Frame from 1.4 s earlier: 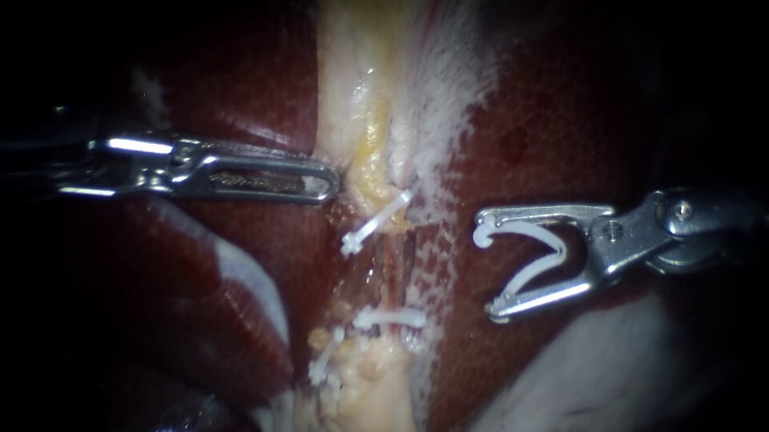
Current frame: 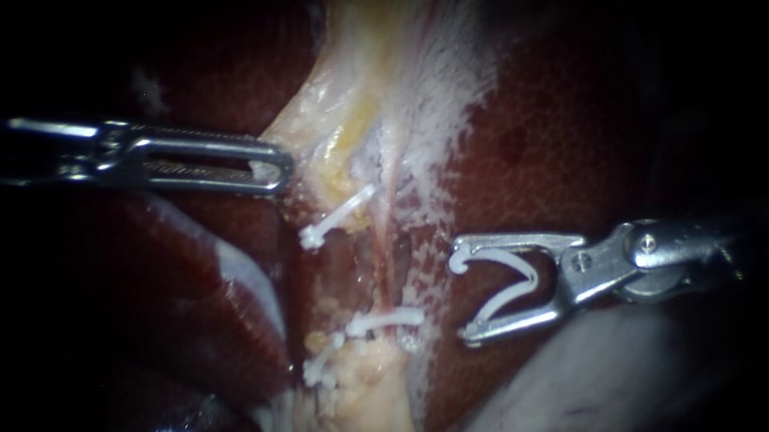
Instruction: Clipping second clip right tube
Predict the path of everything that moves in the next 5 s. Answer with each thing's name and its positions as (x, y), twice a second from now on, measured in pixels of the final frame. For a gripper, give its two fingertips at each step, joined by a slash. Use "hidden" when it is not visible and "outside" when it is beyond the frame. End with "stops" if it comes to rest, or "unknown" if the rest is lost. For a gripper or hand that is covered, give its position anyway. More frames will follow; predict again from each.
white surgical clip: (495, 288) (473, 295) (450, 302) (423, 306) (388, 309) (373, 315) (369, 326) (369, 341) (365, 341) (364, 338) (362, 330)
pale yellow gallbladder: (348, 108) (333, 113) (324, 118) stops
left gripper: (291, 173)/(287, 164) (263, 177)/(260, 170) (248, 181)/(245, 175) (246, 185)/(242, 179) (246, 188)/(242, 182) (247, 188)/(243, 182) stops
right gripper: (454, 244)/(464, 341) (434, 254)/(441, 348) (410, 264)/(417, 353) (384, 271)/(390, 354) (349, 276)/(359, 358) (331, 284)/(347, 366) (328, 300)/(342, 376) (328, 319)/(342, 390) (323, 323)/(336, 385) (324, 327)/(331, 368) (324, 328)/(327, 351)

